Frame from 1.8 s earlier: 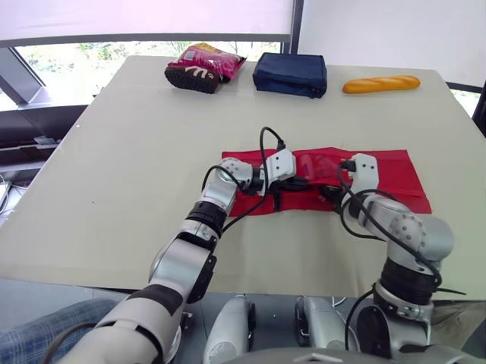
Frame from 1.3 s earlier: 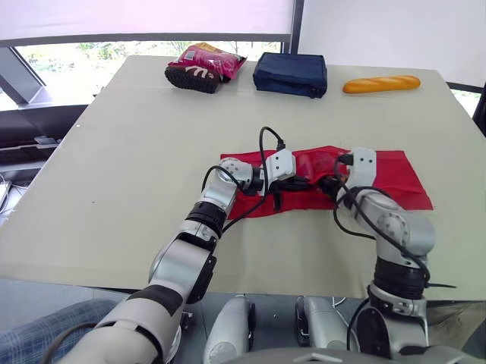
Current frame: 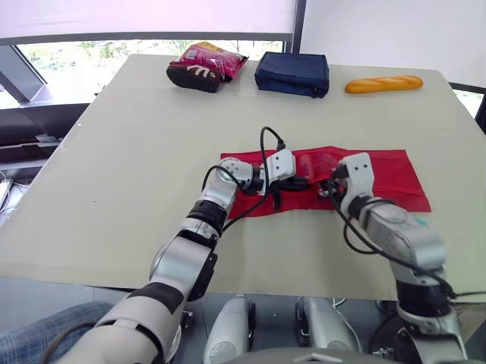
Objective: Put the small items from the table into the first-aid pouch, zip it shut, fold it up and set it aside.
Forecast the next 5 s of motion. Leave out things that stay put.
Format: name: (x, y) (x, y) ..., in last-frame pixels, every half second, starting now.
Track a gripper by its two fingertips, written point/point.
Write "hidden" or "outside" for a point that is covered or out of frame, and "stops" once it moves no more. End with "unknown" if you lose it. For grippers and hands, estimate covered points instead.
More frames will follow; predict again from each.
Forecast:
red first-aid pouch: (319, 180) (301, 180) (286, 181) (286, 181) (287, 182) (288, 183) (289, 183) stops
teal wipes packet: (422, 240) (414, 240) (408, 240) (409, 241) (410, 241) (412, 242) (413, 242) stops
left gripper: (312, 186)/(311, 182) (288, 187)/(287, 183) (268, 188)/(267, 184) (266, 190)/(265, 182) (265, 192)/(264, 177) (280, 198)/(282, 164) (330, 202)/(333, 170) (345, 208)/(344, 178) (348, 204)/(347, 181) (349, 197)/(348, 184) (351, 190)/(349, 187)
right gripper: (316, 187)/(325, 176) (388, 231)/(412, 213) (443, 265)/(478, 244) (423, 259)/(459, 245) (405, 254)/(440, 246) (395, 253)/(428, 249) (401, 253)/(437, 248) (395, 248)/(435, 228) (396, 248)/(432, 231) (398, 250)/(430, 241) (401, 252)/(429, 251)

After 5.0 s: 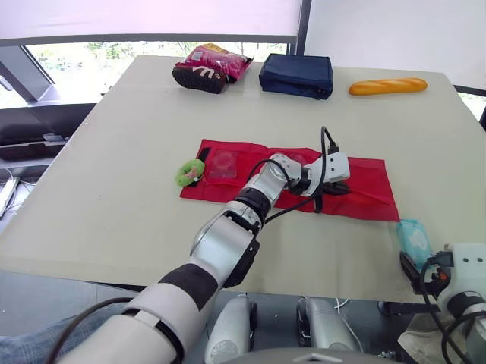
red first-aid pouch: (292, 180) (293, 180) (292, 180) (300, 183) (301, 185) (301, 185) (303, 185) (330, 194) (357, 203) (378, 209) (380, 209)
teal wipes packet: (416, 244) (416, 239) (388, 218) (370, 196) (372, 190) (371, 189) (373, 190) (401, 195) (429, 201) (451, 204) (453, 205)
green plush donut zipper pull: (190, 172) (191, 172) (192, 174) (200, 175) (202, 175) (200, 176) (203, 176) (225, 186) (247, 196) (267, 205) (270, 206)
left gripper: (351, 190)/(349, 187) (354, 189)/(352, 186) (358, 189)/(357, 186) (369, 192)/(368, 189) (371, 196)/(369, 192) (370, 196)/(368, 193) (375, 193)/(374, 189) (332, 202)/(332, 183) (289, 212)/(291, 178) (266, 218)/(266, 178) (252, 202)/(243, 169)
right gripper: (401, 252)/(429, 251) (412, 251)/(425, 249) (384, 231)/(400, 228) (361, 206)/(374, 201) (357, 203)/(374, 196) (402, 220)/(440, 222) (388, 218)/(406, 224) (423, 226)/(435, 232) (459, 235)/(464, 240) outside (465, 245)/(484, 224)

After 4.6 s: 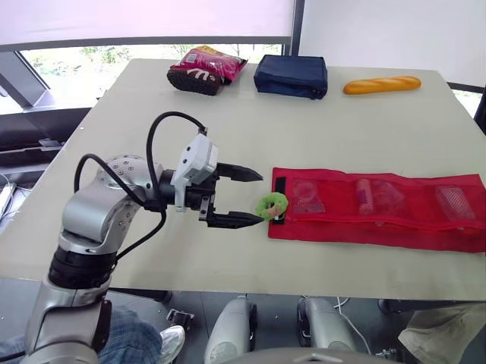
red first-aid pouch: (381, 210) (380, 209) (386, 212) (386, 212) (393, 214) (397, 216) stops
teal wipes packet: (455, 205) (453, 205) (459, 209) (460, 210) (466, 213) (470, 214) hidden hidden hidden hidden hidden
green plush donut zipper pull: (271, 206) (270, 206) (275, 206) (276, 206) (284, 207) (288, 212) (289, 213) (289, 212) (295, 211) (301, 208) (300, 208)
left gripper: (264, 219)/(264, 178) (249, 197)/(238, 167) (262, 185)/(248, 165) (285, 182)/(279, 181) (299, 179)/(296, 182) (301, 181)/(300, 184) (288, 183)/(282, 185) (296, 219)/(290, 220) (311, 235)/(305, 232) (316, 232)/(312, 230) (305, 224)/(303, 226)
right gripper: outside (465, 245)/(484, 224) (390, 224)/(415, 189) (364, 221)/(389, 184) (354, 219)/(379, 182) (354, 219)/(380, 182) (349, 220)/(376, 184) (347, 221)/(373, 185) stops

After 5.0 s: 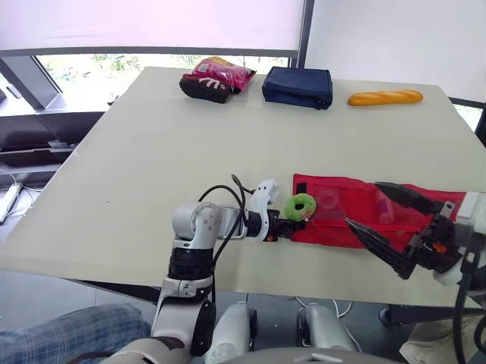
red first-aid pouch: (398, 217) (378, 210) (375, 209) (373, 209) (369, 207) (358, 203) (337, 197) (337, 194) (308, 193) (288, 193) (286, 193)
teal wipes packet: hidden (452, 212) (450, 210) (448, 209) (443, 207) (432, 205) (409, 200) (408, 197) (380, 191) (360, 188) (358, 189)
green plush donut zipper pull: (300, 208) (279, 199) (276, 197) (272, 195) (295, 193) (336, 196) (412, 210) (473, 213) (464, 212) (421, 222) (415, 224)
left gripper: (305, 224)/(303, 226) (286, 216)/(284, 218) (282, 214)/(280, 216) (278, 212)/(276, 214) (267, 208)/(265, 210) (254, 203)/(252, 206) (231, 195)/(229, 197) (230, 190)/(228, 192) (201, 195)/(200, 197) (184, 202)/(182, 204) (177, 196)/(159, 192)
right gripper: (345, 218)/(374, 183) (321, 218)/(345, 185) (300, 207)/(314, 187) (278, 196)/(283, 190) (301, 194)/(304, 191) (341, 199)/(344, 196) (419, 215)/(422, 212) outside (463, 218)/(466, 215) (434, 226)/(465, 224) (376, 234)/(401, 234)

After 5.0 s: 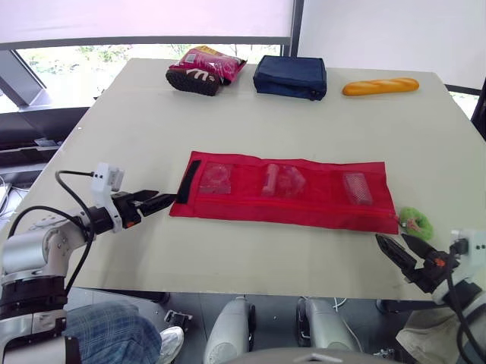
red first-aid pouch: (286, 193) (285, 193) (286, 192) (295, 192) (315, 195) (286, 198) (281, 199) (284, 199) (289, 199) stops
teal wipes packet: (358, 189) (357, 188) (358, 188) (363, 185) (377, 174) hidden hidden hidden hidden hidden hidden
green plush donut zipper pull: (415, 224) (415, 222) (412, 220) (416, 210) (412, 177) (325, 189) (304, 196) (306, 197) stops
left gripper: (177, 196)/(159, 192) (221, 194)/(217, 164) (242, 196)/(245, 152) (241, 198)/(247, 152) (237, 192)/(242, 148) (238, 191)/(242, 147) (234, 189)/(233, 150) (229, 189)/(217, 167) (226, 190)/(207, 187) (223, 184)/(210, 183) (220, 179)/(214, 179)
right gripper: (376, 234)/(401, 234) (375, 226)/(400, 229) (380, 222)/(398, 226) (397, 214)/(401, 216) (394, 186)/(398, 185) (306, 221)/(317, 205) (313, 229)/(328, 199) (333, 212)/(348, 176) (338, 201)/(354, 161) (330, 205)/(345, 163) (321, 209)/(336, 164)

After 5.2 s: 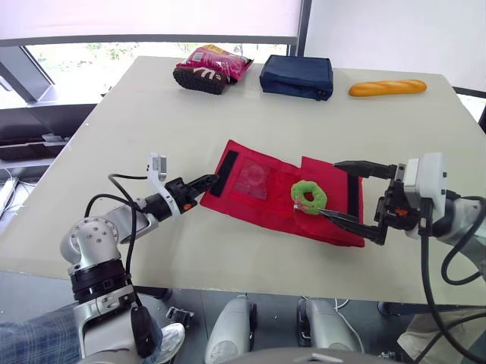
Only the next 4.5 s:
red first-aid pouch: (288, 196) (290, 194) (292, 192) (294, 190) (298, 195) (301, 197) stops
green plush donut zipper pull: (308, 197) (299, 200) (289, 202) (282, 204) hidden hidden hidden hidden hidden hidden
left gripper: (219, 177)/(216, 177) (245, 163)/(242, 165) (271, 150)/(269, 153) (295, 145)/(294, 148) (310, 175)/(308, 177) (324, 191)/(322, 192) (335, 198)/(332, 199) (332, 198)/(329, 198) (327, 198)/(324, 196) (322, 198)/(319, 194)
right gripper: (318, 210)/(333, 165) (308, 209)/(318, 178) (299, 207)/(304, 192) (297, 204)/(298, 201) (325, 194)/(327, 192) (380, 198)/(383, 195) (394, 199)/(396, 196) (378, 202)/(381, 199) (359, 206)/(361, 203) (339, 209)/(341, 206)

